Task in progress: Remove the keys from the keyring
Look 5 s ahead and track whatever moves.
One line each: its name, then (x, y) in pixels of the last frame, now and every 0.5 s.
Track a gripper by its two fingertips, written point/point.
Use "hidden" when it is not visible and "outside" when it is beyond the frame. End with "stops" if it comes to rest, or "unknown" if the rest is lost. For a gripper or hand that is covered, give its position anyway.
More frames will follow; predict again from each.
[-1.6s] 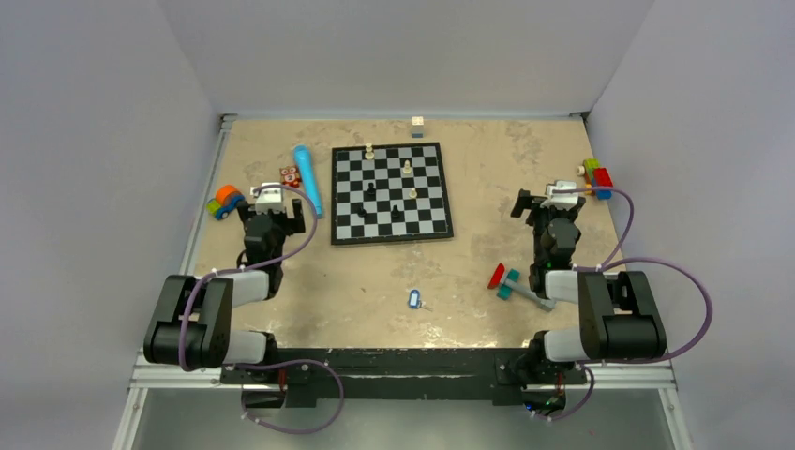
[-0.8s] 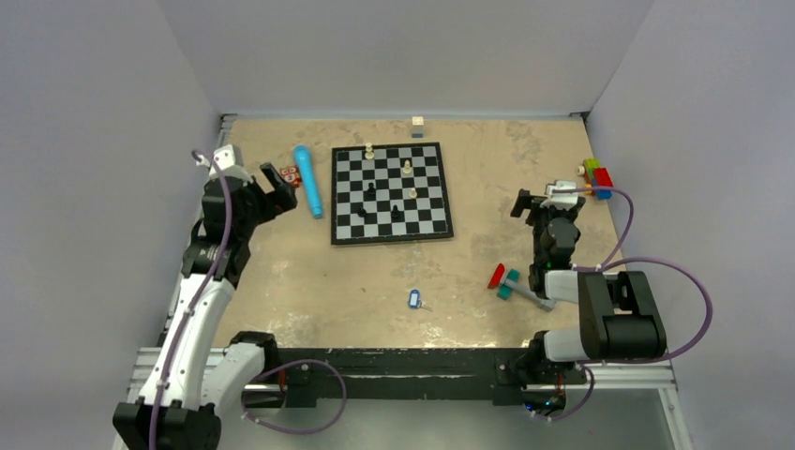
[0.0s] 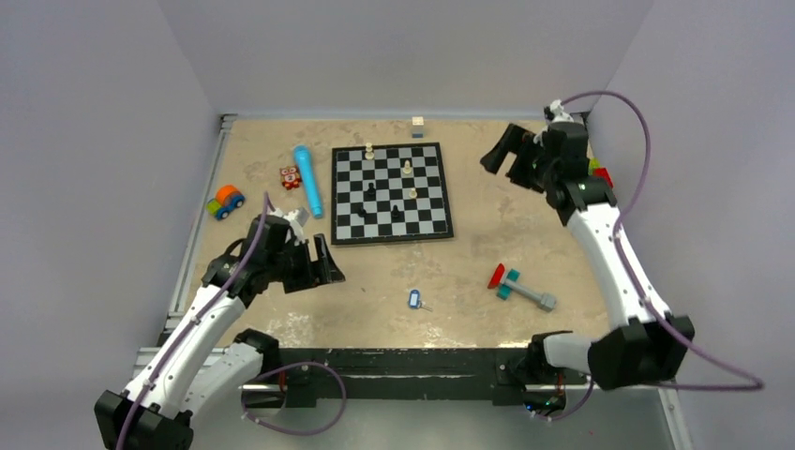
keyring with blue tag and key: (416, 300) (416, 300) (416, 300) (416, 300) (417, 301) (422, 307) (427, 287) (435, 254) (431, 235) (423, 207) (435, 200)
robot's left gripper: (317, 284)/(343, 278) (356, 296)/(377, 294) (394, 300)/(405, 295) (402, 305)/(408, 302) (406, 305)/(410, 303) (407, 302)/(407, 302) (425, 280)/(425, 280) (431, 242)/(431, 242) (426, 225)/(426, 225) (412, 194)/(412, 194) (426, 186)/(426, 186)
robot's right gripper: (485, 159)/(516, 172) (475, 212)/(504, 227) (475, 223)/(503, 238) (476, 229)/(504, 244) (476, 232)/(505, 245) (475, 234)/(504, 247) (462, 232)/(484, 235) (471, 212)/(484, 201) (477, 210)/(485, 184) (479, 184)/(489, 165) (459, 180)/(464, 161)

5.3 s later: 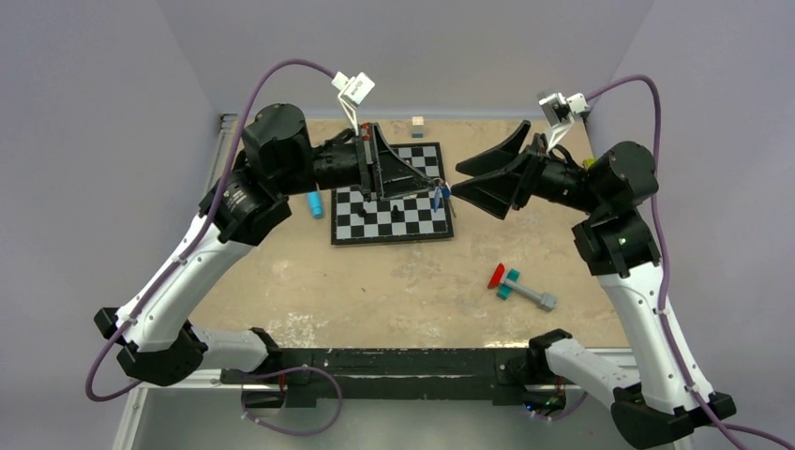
keyring with blue tag and key: (442, 196) (437, 194) (436, 194) (437, 192) (439, 191) (438, 191) (442, 198) (439, 205) (439, 212) stops
robot's left gripper: (434, 182)/(434, 182) (430, 178)/(430, 178) (429, 177)/(429, 177) (431, 174)/(431, 174) (434, 174)/(434, 174) (435, 175)/(435, 175) (424, 181)/(434, 187) (416, 172)/(424, 184) (426, 190)/(431, 198) (430, 204)/(430, 204) (429, 200)/(429, 200)
robot's right gripper: (452, 187)/(457, 165) (457, 189)/(460, 163) (444, 182)/(445, 163) (441, 179)/(443, 165) (441, 178)/(442, 168) (441, 176)/(441, 175) (444, 181)/(444, 181) (450, 186)/(450, 186) (441, 199)/(441, 199) (434, 204)/(434, 203) (433, 200)/(433, 200)

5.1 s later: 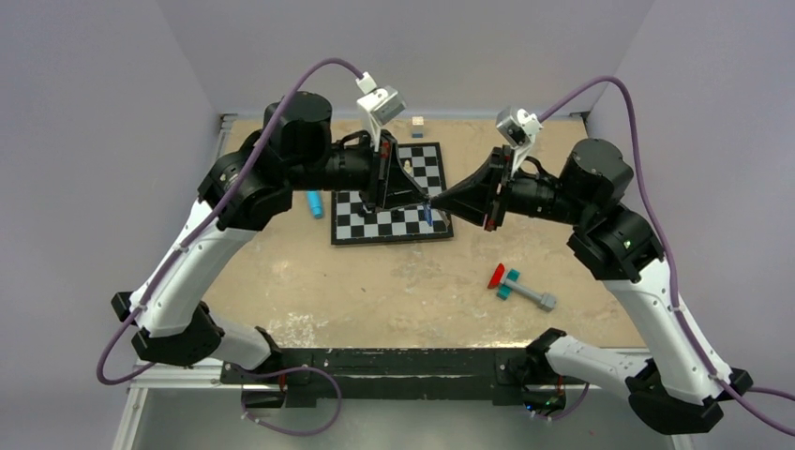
robot's left gripper: (429, 198)/(429, 198) (431, 189)/(431, 189) (421, 194)/(432, 208) (411, 189)/(419, 203) (420, 197)/(423, 202) (424, 201)/(424, 201) (426, 193)/(426, 193) (423, 183)/(433, 195) (407, 184)/(420, 205) (419, 195)/(427, 209) (425, 203)/(429, 212)

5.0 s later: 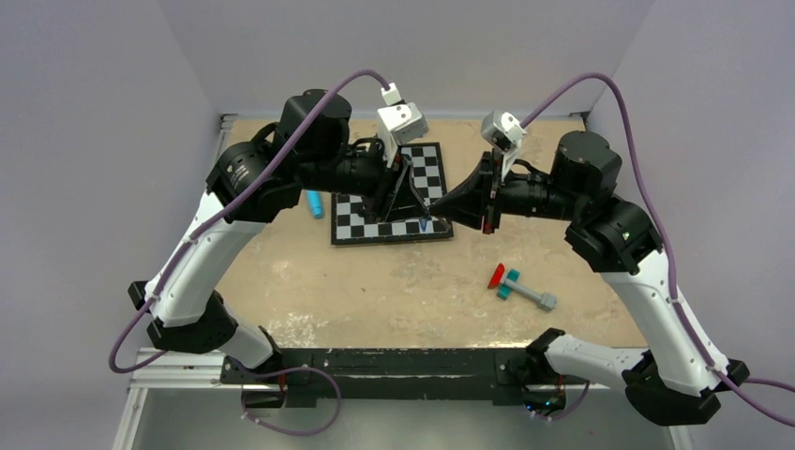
keyring with blue tag and key: (430, 220) (431, 225) (428, 224) (426, 223) (425, 223) (424, 224) (418, 224) (414, 219) (409, 213) (403, 203) (401, 195)
robot's left gripper: (425, 203)/(429, 212) (427, 212)/(427, 212) (422, 214)/(422, 214) (423, 208)/(423, 208) (422, 210)/(422, 210) (419, 210)/(419, 210) (400, 196)/(415, 231) (383, 188)/(404, 214) (358, 177)/(389, 187) (381, 163)/(398, 169) (385, 169)/(393, 174)
robot's right gripper: (431, 206)/(431, 205) (428, 210)/(428, 210) (424, 213)/(424, 213) (424, 206)/(424, 206) (422, 208)/(422, 200) (418, 207)/(418, 206) (416, 215)/(416, 215) (412, 213)/(412, 213) (407, 198)/(408, 198) (401, 195)/(402, 195) (396, 181)/(396, 181)

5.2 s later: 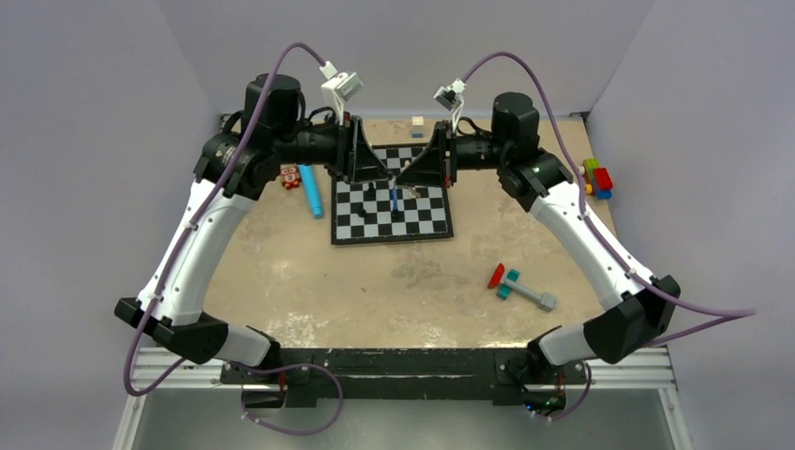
keyring with blue tag and key: (400, 193) (397, 197) (398, 193) (399, 193) (396, 198) (395, 196) (396, 186) (395, 176) (396, 187) (398, 208) (400, 207)
robot's left gripper: (385, 169)/(392, 173) (392, 177)/(396, 180) (388, 177)/(392, 181) (379, 174)/(393, 186) (386, 177)/(392, 184) (393, 185)/(393, 185) (390, 173)/(390, 173) (389, 160)/(389, 160) (354, 148)/(382, 161) (379, 174)/(390, 188) (385, 181)/(392, 190)
robot's right gripper: (397, 179)/(397, 179) (393, 183)/(393, 183) (393, 182)/(393, 181) (395, 183)/(395, 183) (397, 185)/(397, 185) (396, 185)/(396, 185) (392, 173)/(392, 172) (391, 161)/(391, 161) (391, 178)/(391, 177) (394, 191)/(394, 190) (394, 193)/(394, 193)

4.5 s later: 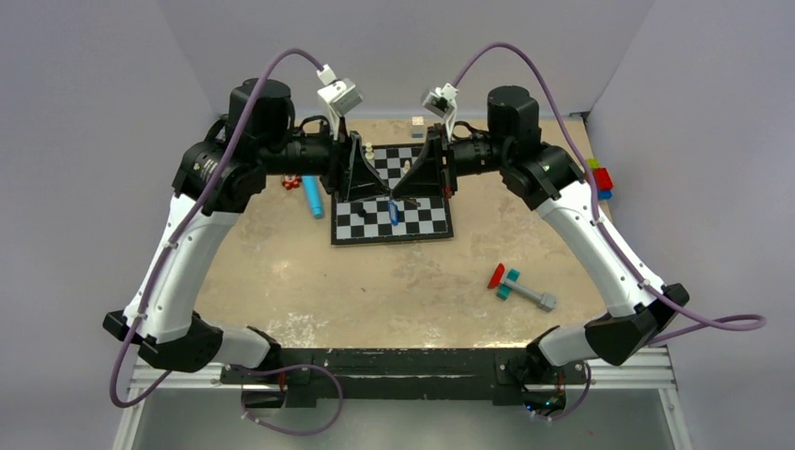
keyring with blue tag and key: (399, 209) (400, 207) (400, 205) (399, 202) (396, 191) (396, 178) (396, 168) (397, 175) (399, 188) (403, 211) (405, 207)
robot's left gripper: (379, 175)/(390, 189) (385, 181)/(392, 190) (388, 182)/(392, 188) (391, 186)/(391, 186) (391, 178)/(391, 178) (391, 160)/(391, 160) (392, 150)/(392, 150) (386, 143)/(394, 147) (379, 160)/(395, 173) (393, 180)/(401, 189) (394, 189)/(398, 194)
robot's right gripper: (394, 191)/(394, 191) (394, 193)/(394, 193) (394, 190)/(394, 190) (393, 185)/(393, 184) (393, 179)/(393, 179) (392, 161)/(392, 161) (393, 151)/(393, 151) (394, 148)/(394, 148) (393, 175)/(393, 175) (402, 195)/(402, 194) (402, 194)/(402, 194)

